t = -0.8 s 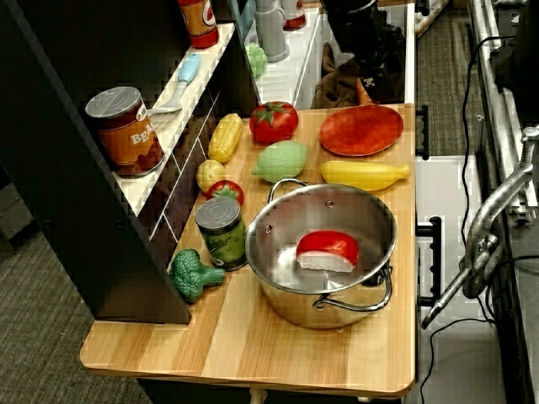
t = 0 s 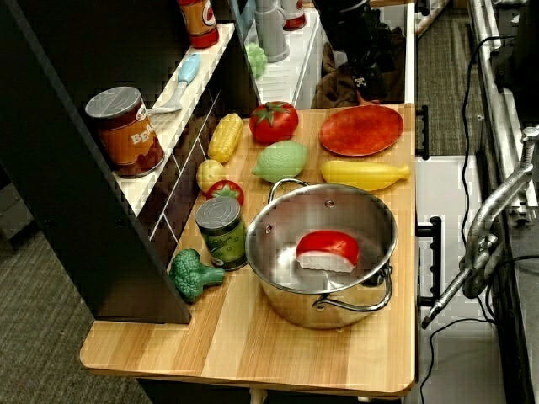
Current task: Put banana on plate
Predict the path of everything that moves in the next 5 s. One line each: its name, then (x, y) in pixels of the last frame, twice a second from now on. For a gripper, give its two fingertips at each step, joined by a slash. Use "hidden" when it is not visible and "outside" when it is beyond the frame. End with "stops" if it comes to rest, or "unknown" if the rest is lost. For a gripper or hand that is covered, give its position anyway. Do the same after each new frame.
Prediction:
yellow toy banana: (365, 174) (365, 174) (365, 174) (365, 174) (365, 174) (365, 172) (366, 172) (366, 163) (379, 142) (410, 115) (440, 88)
black robot gripper: (372, 98)/(387, 69) (356, 110)/(372, 78) (347, 126)/(364, 93) (349, 150)/(366, 117) (351, 174)/(369, 141) (350, 184)/(368, 151) (350, 191)/(366, 161) (353, 185)/(365, 158) (367, 168)/(378, 140) (397, 142)/(408, 115) (428, 115)/(438, 89)

